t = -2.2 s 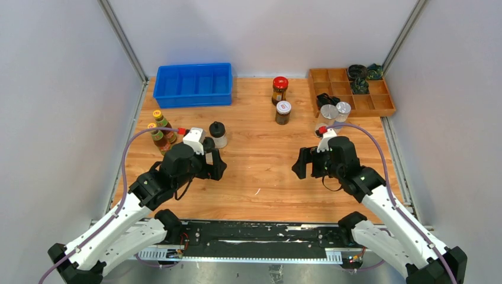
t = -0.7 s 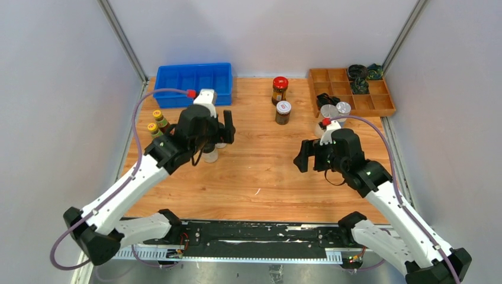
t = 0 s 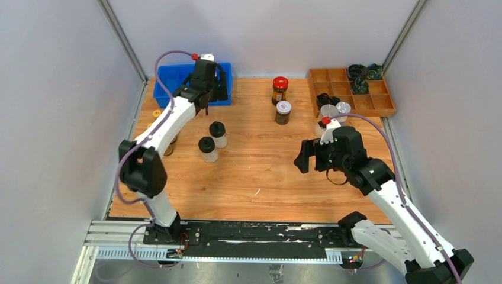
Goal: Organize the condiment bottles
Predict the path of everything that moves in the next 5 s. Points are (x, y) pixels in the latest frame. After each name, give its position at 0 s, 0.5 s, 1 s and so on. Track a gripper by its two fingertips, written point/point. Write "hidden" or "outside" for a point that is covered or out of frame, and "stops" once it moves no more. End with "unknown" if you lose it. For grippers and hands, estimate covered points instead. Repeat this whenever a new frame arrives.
blue divided bin: (193, 85) (193, 85) (193, 88) (193, 92) (195, 99) (205, 107) (220, 112) (226, 120) (231, 132) (239, 145) (250, 153)
black-capped shaker bottle: (208, 149) (208, 149) (208, 149) (208, 149) (208, 149) (208, 149) (208, 149) (208, 151) (206, 157) (205, 171) (204, 181)
black-capped shaker bottle: (218, 134) (218, 134) (218, 134) (218, 134) (218, 134) (218, 134) (219, 137) (221, 145) (222, 158) (222, 173) (222, 182)
robot's left gripper: (203, 94)/(222, 92) (196, 69)/(212, 66) (200, 95)/(214, 92) (204, 99)/(214, 97) (210, 110)/(212, 109) (226, 115)/(229, 115) (237, 123)/(240, 123) (244, 130)/(246, 130) (246, 145)/(248, 144) (261, 157)/(263, 157) (268, 165)/(270, 165)
robot's right gripper: (294, 162)/(315, 156) (295, 165)/(316, 160) (293, 166)/(314, 161) (293, 167)/(313, 162) (293, 167)/(313, 161) (293, 167)/(313, 161) (295, 168)/(314, 161) (294, 169)/(314, 162) (295, 170)/(315, 163) stops

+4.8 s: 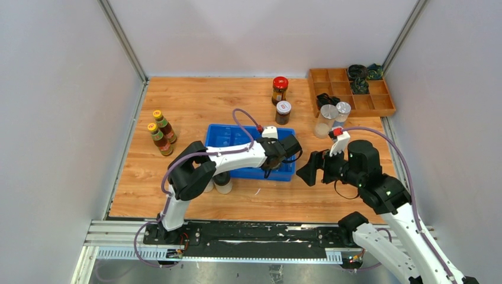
robot's left gripper: (268, 165)/(270, 164) (267, 167)/(269, 167) (262, 166)/(277, 165) (260, 144)/(283, 147) (214, 143)/(241, 145) (191, 172)/(216, 169) (186, 183)/(210, 175) (184, 187)/(208, 179) (189, 186)/(210, 180) (190, 183)/(206, 178) (193, 180)/(209, 176)

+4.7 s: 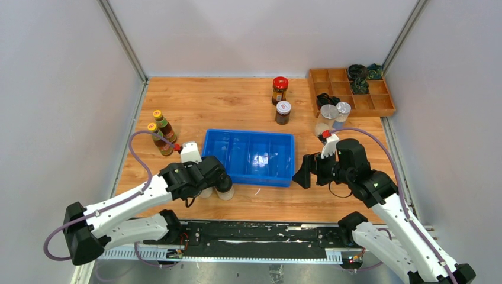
black-capped shaker bottle: (204, 184) (205, 181) (206, 175) (214, 159) (225, 146) (234, 140) (239, 140) stops
robot's left gripper: (191, 182)/(207, 177) (195, 177)/(212, 174) (194, 170)/(211, 167) (201, 152)/(219, 151) (218, 134)/(236, 135) (227, 129)/(244, 131) (229, 130)/(244, 133) (231, 131)/(247, 134) (232, 135)/(247, 137) (231, 135)/(248, 138) (227, 131)/(248, 134)

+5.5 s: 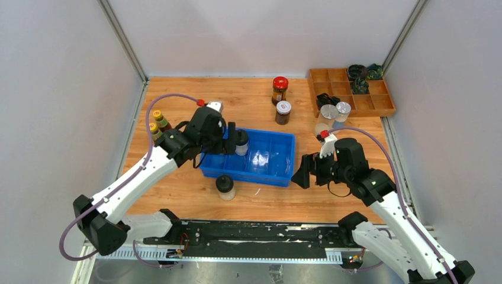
black-capped shaker bottle: (225, 187) (225, 187) (225, 187) (225, 187) (225, 187) (226, 187) (228, 187) (229, 185) (228, 177) (228, 162) (230, 153)
robot's left gripper: (211, 145)/(235, 147) (206, 169)/(230, 171) (212, 178)/(235, 184) (210, 182)/(234, 187) (209, 185)/(231, 191) (216, 181)/(237, 187) (218, 181)/(236, 186) (219, 181)/(235, 186) (218, 171)/(235, 176) (217, 150)/(234, 157) (221, 142)/(238, 150)

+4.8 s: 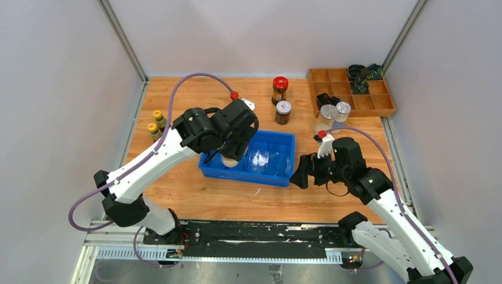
robot's left gripper: (221, 144)/(238, 152) (223, 139)/(240, 146) (229, 145)/(245, 151) (226, 143)/(242, 148) (228, 146)/(244, 151) (229, 150)/(245, 155) (230, 152)/(246, 157) (225, 148)/(247, 155) (189, 131)/(215, 131) (148, 142)/(171, 130) (145, 140)/(162, 129)

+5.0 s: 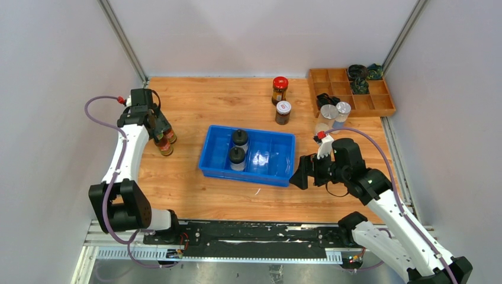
yellow-capped sauce bottle: (160, 140) (160, 140) (160, 141) (164, 144) (171, 144) (180, 142) (183, 139) (186, 136) (193, 128) (207, 126) (214, 129)
robot's left gripper: (145, 140)/(162, 129) (150, 135)/(157, 130) (150, 135)/(158, 131) (154, 140)/(161, 135) (159, 140)/(167, 135) (175, 135)/(184, 132) (179, 133)/(187, 131) (178, 127)/(187, 125) (183, 117)/(192, 116) (200, 116)/(209, 116) (207, 118)/(216, 118)

